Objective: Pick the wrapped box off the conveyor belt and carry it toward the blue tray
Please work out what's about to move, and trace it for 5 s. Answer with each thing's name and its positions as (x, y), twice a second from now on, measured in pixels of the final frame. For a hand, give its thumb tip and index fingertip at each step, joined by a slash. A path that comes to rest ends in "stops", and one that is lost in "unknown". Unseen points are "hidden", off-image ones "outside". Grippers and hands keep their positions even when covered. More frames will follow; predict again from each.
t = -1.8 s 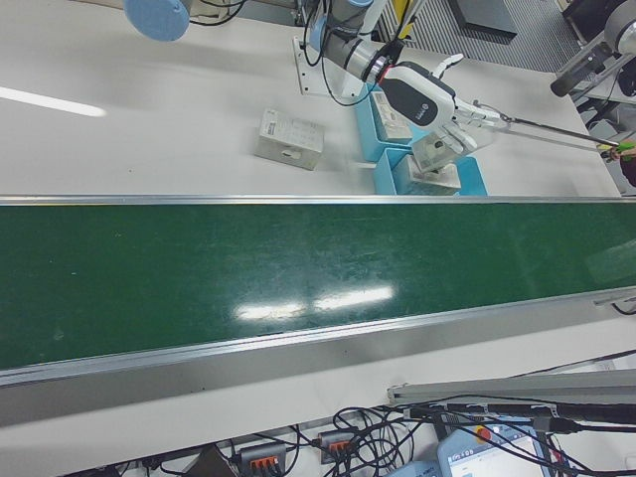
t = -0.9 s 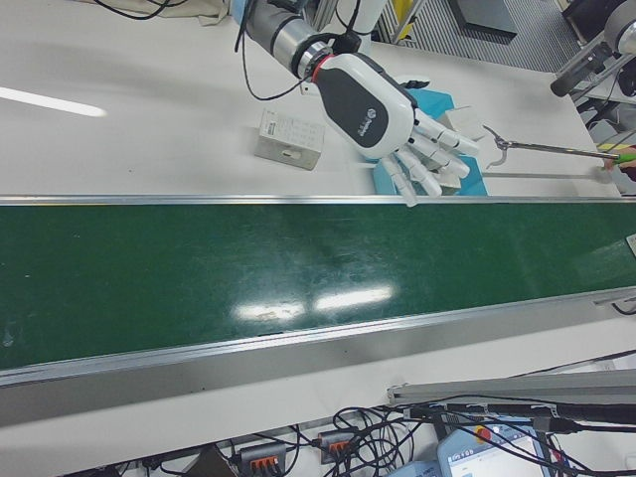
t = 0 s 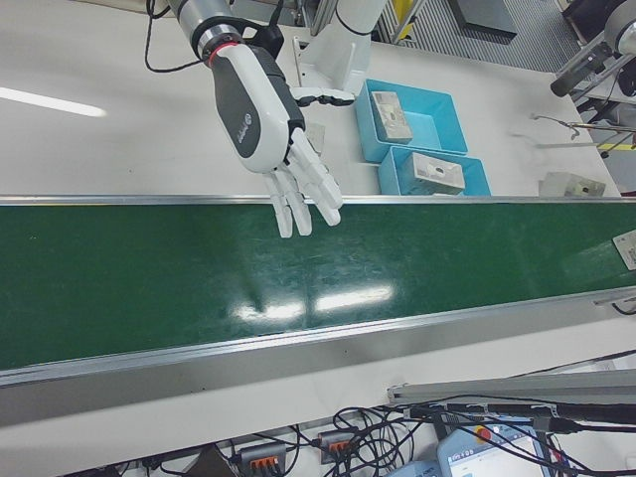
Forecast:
large plastic-wrapped box: (627, 249) (623, 249) (619, 248) (616, 247) (612, 246) (609, 246) (605, 245) (601, 244) (596, 244) (589, 244) (583, 244)
small wrapped white box: (572, 188) (594, 191) hidden hidden hidden hidden hidden hidden hidden hidden hidden
small wrapped white box: (431, 176) (431, 176) (430, 176) (429, 177) hidden hidden hidden (613, 191) stops
metal reacher tool with green handle: (594, 127) (571, 145) (550, 159) (546, 163) (566, 155) (586, 147) (584, 131) (576, 114) (568, 125) (559, 145) (551, 161)
white five-fingered robot hand: (354, 98)/(336, 222) (333, 76)/(303, 223) (326, 90)/(298, 246) (332, 112)/(313, 267) (344, 109)/(329, 264) (355, 105)/(344, 261) (358, 107)/(350, 256) (359, 110)/(352, 251) (360, 112)/(356, 251) (363, 114)/(359, 254) (365, 117)/(364, 257)

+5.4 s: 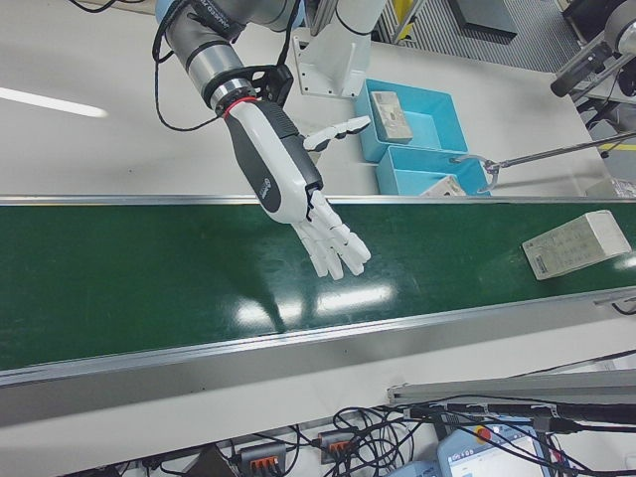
large plastic-wrapped box: (577, 244) (567, 245) (556, 246) (546, 246) (535, 247) (524, 248) (513, 248) (502, 249) (489, 250) (477, 250) (465, 250)
small wrapped white box: (613, 191) (613, 191) (613, 191) (613, 191) (609, 189) (603, 186) (597, 183) (600, 186) stops
small wrapped white box: (442, 194) (439, 191) (456, 187) (557, 175) (599, 166) (599, 160) (598, 154) hidden hidden hidden hidden
small wrapped white box: (391, 117) (391, 117) (391, 117) (391, 117) (391, 117) (391, 117) (391, 117) (391, 117) (393, 118) (400, 120) (406, 122)
metal reacher tool with green handle: (550, 154) (547, 158) (553, 159) (597, 144) (604, 135) (585, 132) (566, 129) (542, 123) (527, 118) (527, 114) (527, 110)
white five-fingered robot hand: (370, 120)/(369, 258) (374, 120)/(376, 259) (376, 124)/(380, 264) (370, 151)/(374, 283) (367, 165)/(373, 292) (367, 169)/(375, 292) (368, 174)/(377, 293) (368, 169)/(379, 287) (366, 164)/(378, 281) (363, 165)/(374, 282) (359, 166)/(370, 282)

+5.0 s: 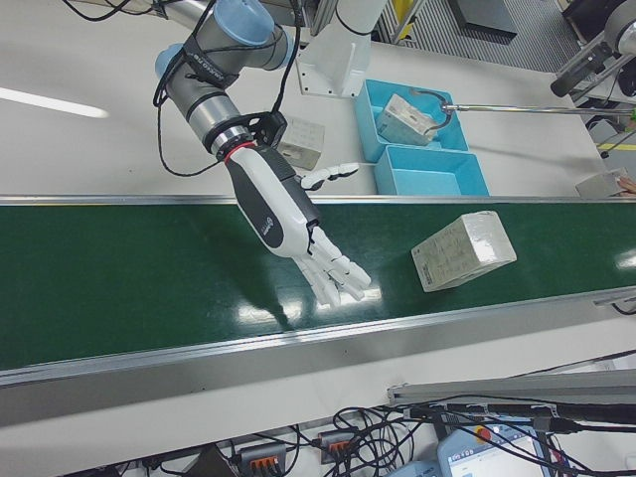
large plastic-wrapped box: (464, 250) (450, 251) (437, 252) (423, 252) (409, 252) (396, 252) (383, 251) (374, 240) (372, 223) (410, 177) (448, 131)
small wrapped white box: (406, 122) (461, 136) (516, 149) (563, 161) (576, 165) (589, 170) (602, 174) (611, 176) (618, 178) stops
metal reacher tool with green handle: (527, 109) (553, 121) (579, 133) (597, 141) (581, 135) (565, 130) (552, 125) stops
white five-fingered robot hand: (359, 166)/(370, 282) (363, 176)/(373, 291) (367, 186)/(377, 301) (370, 195)/(380, 308) (370, 197)/(380, 308) (370, 200)/(380, 309) (371, 200)/(379, 305) (373, 193)/(374, 280) (381, 179)/(376, 251) (417, 132)/(418, 203) (454, 85)/(459, 156)
other human hand: (618, 178)/(612, 195) (622, 180)/(617, 193) (625, 182)/(622, 192) (628, 184)/(626, 191) outside outside outside outside outside outside outside

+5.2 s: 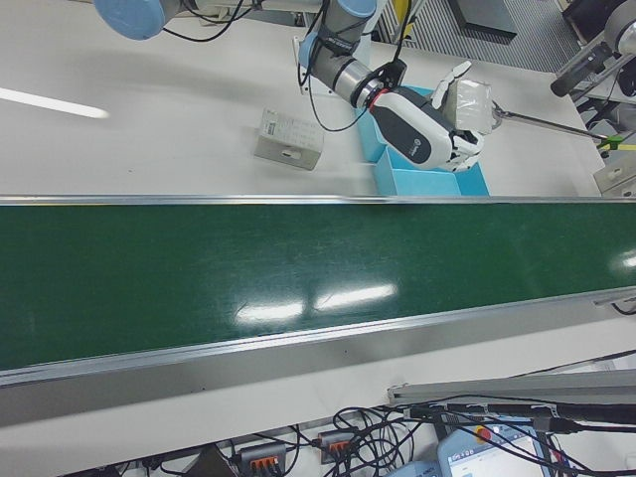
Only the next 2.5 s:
large plastic-wrapped box: (465, 110) (454, 134) (442, 158) (434, 178) (440, 182) (440, 182)
white five-fingered robot hand: (470, 64)/(478, 134) (475, 64)/(490, 135) (479, 64)/(501, 136) (483, 62)/(512, 133) (483, 45)/(518, 114) (440, 96)/(498, 158)

